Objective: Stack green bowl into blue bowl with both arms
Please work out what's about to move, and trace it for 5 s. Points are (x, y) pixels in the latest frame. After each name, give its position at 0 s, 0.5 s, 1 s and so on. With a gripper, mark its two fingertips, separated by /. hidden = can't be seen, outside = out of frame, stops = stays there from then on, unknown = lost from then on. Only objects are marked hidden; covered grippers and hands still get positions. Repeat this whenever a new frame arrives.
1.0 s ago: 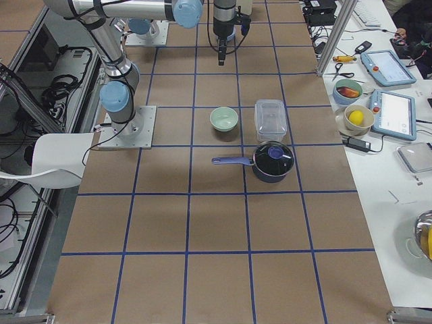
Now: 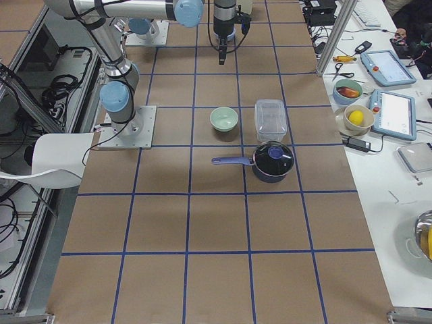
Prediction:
blue bowl: (225, 33) (225, 33) (225, 33) (225, 33) (225, 33) (225, 33) hidden hidden hidden (242, 61) (245, 66)
left gripper: (221, 65)/(221, 61) (222, 65)/(222, 61) (222, 65)/(222, 61) (222, 66)/(222, 61) (222, 66)/(222, 62) (222, 71)/(223, 67) (226, 92)/(228, 88) (229, 113)/(232, 108) (230, 127)/(232, 121) (231, 142)/(232, 134) (229, 139)/(230, 135)
right gripper: outside outside outside outside outside outside outside (229, 35)/(229, 32) (237, 50)/(237, 47) (246, 67)/(245, 63) (247, 70)/(247, 66)

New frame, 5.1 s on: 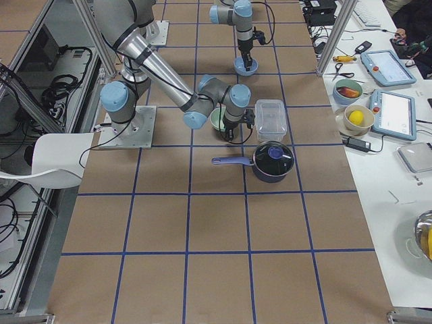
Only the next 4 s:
green bowl: (224, 119) (225, 116) (229, 104) (237, 85) (244, 66) stops
left gripper: (229, 139)/(229, 135) (227, 135)/(229, 131) (231, 119)/(233, 116) (239, 95)/(240, 92) (247, 71)/(247, 68) stops

